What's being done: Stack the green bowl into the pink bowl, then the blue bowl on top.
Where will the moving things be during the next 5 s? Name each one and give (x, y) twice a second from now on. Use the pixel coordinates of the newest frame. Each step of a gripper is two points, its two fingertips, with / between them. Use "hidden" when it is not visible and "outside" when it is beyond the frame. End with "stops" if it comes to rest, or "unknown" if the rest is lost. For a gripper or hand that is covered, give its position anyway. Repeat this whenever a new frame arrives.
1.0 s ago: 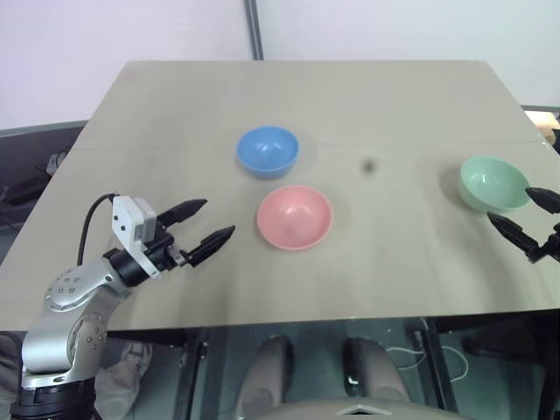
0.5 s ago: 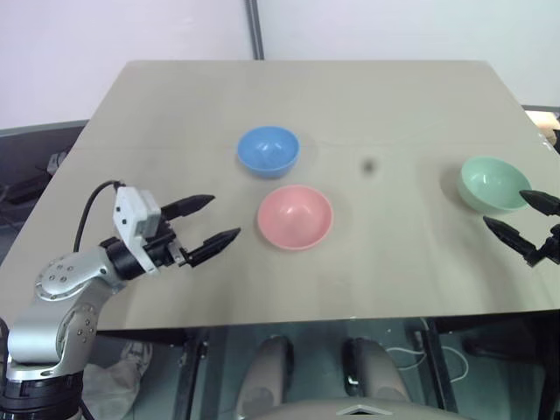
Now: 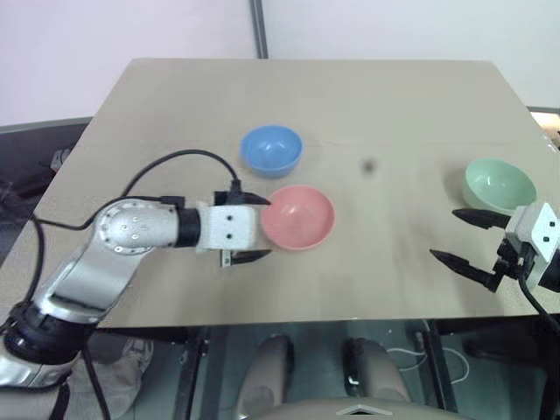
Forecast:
pink bowl: (295, 217) (300, 218) (326, 225) stops
green bowl: (494, 185) (494, 185) (494, 185) (494, 185) (494, 185) (497, 180) (436, 192) (332, 224) (332, 223) stops
blue bowl: (267, 151) (267, 151) (267, 151) (267, 151) (267, 151) (267, 151) (267, 151) (267, 151) (267, 151) (271, 146) (291, 153)
left gripper: (271, 203)/(272, 251) (293, 228)/(284, 257) (312, 254)/(310, 261) (323, 247)/(314, 265) (280, 188)/(285, 217) (279, 171)/(290, 208) (266, 168)/(280, 204) (246, 171)/(261, 202) (258, 153)/(263, 180) (274, 159)/(272, 175) (293, 171)/(287, 182)
right gripper: (452, 212)/(430, 250) (453, 216)/(427, 255) (470, 220)/(438, 257) (476, 207)/(440, 239) (495, 178)/(463, 203) (485, 188)/(469, 201) (426, 200)/(416, 218) (336, 220)/(333, 254) (394, 179)/(374, 220) (427, 156)/(396, 198) (448, 153)/(410, 193)

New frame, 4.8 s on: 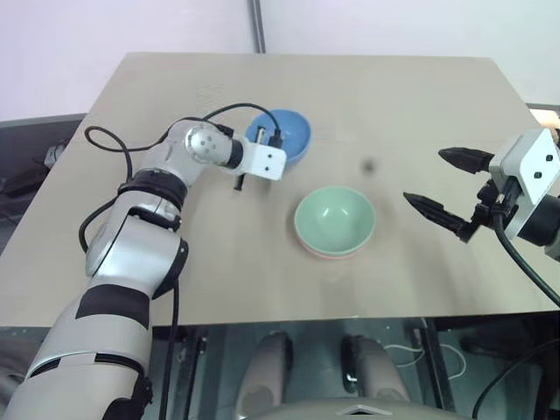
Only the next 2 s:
pink bowl: (330, 228) (328, 221) (326, 215) (325, 218) (325, 220)
green bowl: (333, 222) (330, 214) (328, 207) (325, 212) (325, 213)
blue bowl: (278, 137) (310, 177) (328, 198) (325, 205) (325, 208)
left gripper: (282, 159)/(277, 169) (311, 188)/(303, 202) (317, 191)/(313, 213) (290, 141)/(301, 177) (241, 180)/(258, 216)
right gripper: (438, 152)/(403, 193) (461, 154)/(422, 193) (474, 158)/(433, 195) (466, 161)/(427, 197) (475, 204)/(445, 237)

